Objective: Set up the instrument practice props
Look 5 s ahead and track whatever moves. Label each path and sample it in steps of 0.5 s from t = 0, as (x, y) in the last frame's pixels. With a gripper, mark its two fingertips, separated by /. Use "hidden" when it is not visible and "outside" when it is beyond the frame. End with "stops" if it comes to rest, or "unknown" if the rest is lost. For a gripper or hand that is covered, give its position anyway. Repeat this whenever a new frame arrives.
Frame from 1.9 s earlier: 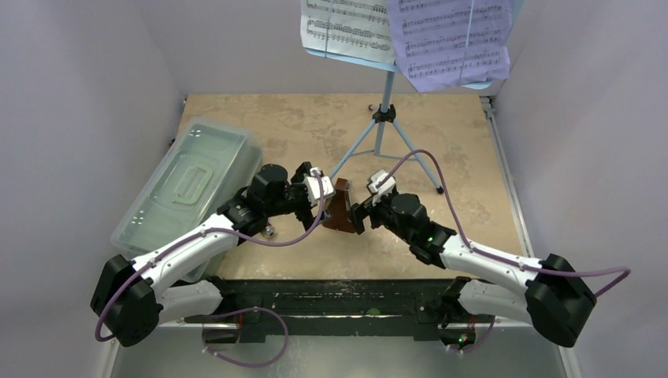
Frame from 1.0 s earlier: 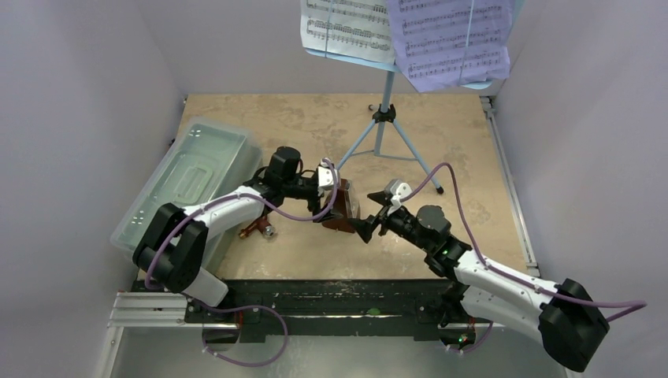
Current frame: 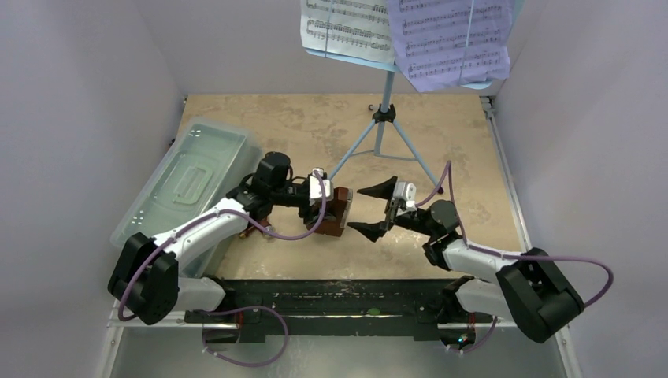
brown wooden metronome: (334, 213) (334, 213) (334, 213) (334, 214) (334, 215) (332, 211) (332, 210) (329, 208) (327, 207) (325, 207) (320, 209)
clear plastic metronome cover: (348, 208) (348, 208) (348, 208) (349, 208) (349, 209) (360, 207) hidden (414, 212) stops
robot's left gripper: (336, 193)/(336, 215) (335, 194)/(336, 216) (335, 194)/(336, 217) (335, 196)/(335, 218) (333, 196)/(334, 218) (329, 193)/(333, 215) (329, 191)/(334, 212) (326, 185)/(334, 212) (308, 166)/(327, 194) (294, 193)/(311, 192) (294, 200)/(310, 197)
robot's right gripper: (348, 222)/(357, 191) (342, 218)/(348, 188) (342, 221)/(346, 193) (343, 217)/(345, 193) (343, 211)/(344, 196) (355, 216)/(359, 202) (385, 149)/(400, 149) (407, 200)/(423, 202) (386, 183)/(416, 181) (342, 196)/(355, 194) (331, 217)/(340, 216)

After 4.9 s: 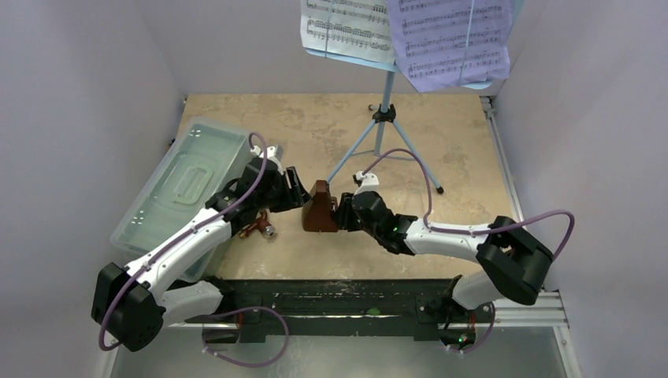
robot's left gripper: (294, 201)/(310, 197) (291, 193)/(315, 192) (306, 179)/(323, 179) stops
robot's right gripper: (332, 215)/(342, 214) (341, 213)/(359, 202) (340, 212)/(346, 199) (334, 215)/(338, 201) (334, 210)/(337, 201) (334, 206)/(335, 204) (332, 201)/(332, 201) (334, 211)/(337, 200) (331, 210)/(333, 200) (331, 206)/(332, 202) (331, 203)/(332, 199)

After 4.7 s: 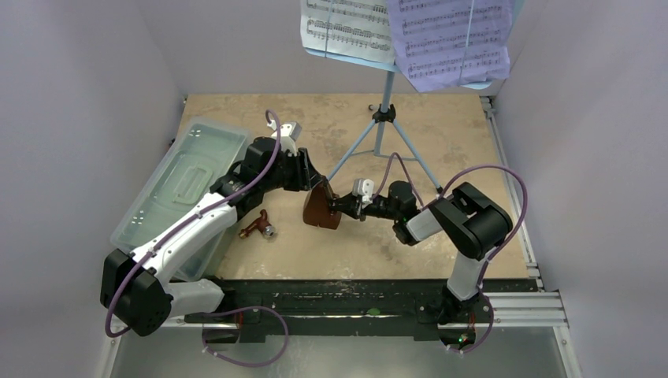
robot's left gripper: (311, 177)/(321, 179) (311, 178)/(321, 179) (311, 178)/(322, 180) (310, 178)/(321, 180) (310, 178)/(321, 180) (310, 178)/(322, 180) (311, 180)/(321, 181) (303, 182)/(321, 185) (256, 125)/(287, 136) (186, 109)/(228, 120) (253, 138)/(288, 144)
robot's right gripper: (331, 206)/(332, 202) (331, 202)/(332, 199) (331, 205)/(333, 196) (334, 210)/(340, 198) (335, 187)/(342, 183) (327, 190)/(335, 187) (325, 189)/(333, 188) (332, 186)/(348, 184) (383, 173)/(411, 156) (451, 149)/(488, 141) (354, 182)/(379, 181)

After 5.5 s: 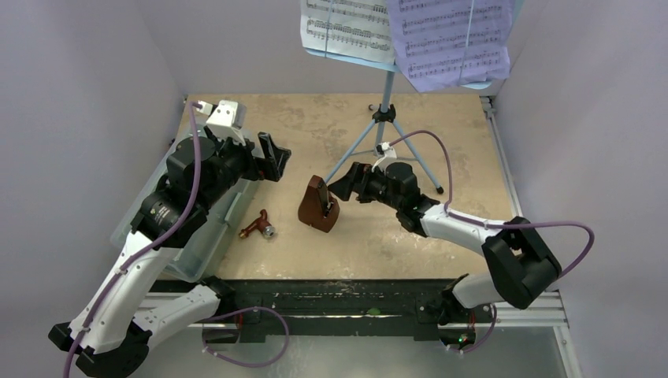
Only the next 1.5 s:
robot's left gripper: (255, 143)/(289, 150) (254, 143)/(289, 151) (252, 143)/(287, 150) (217, 123)/(257, 130)
robot's right gripper: (329, 186)/(349, 186) (310, 220)/(327, 213) (343, 178)/(369, 164) (449, 130)/(490, 130)

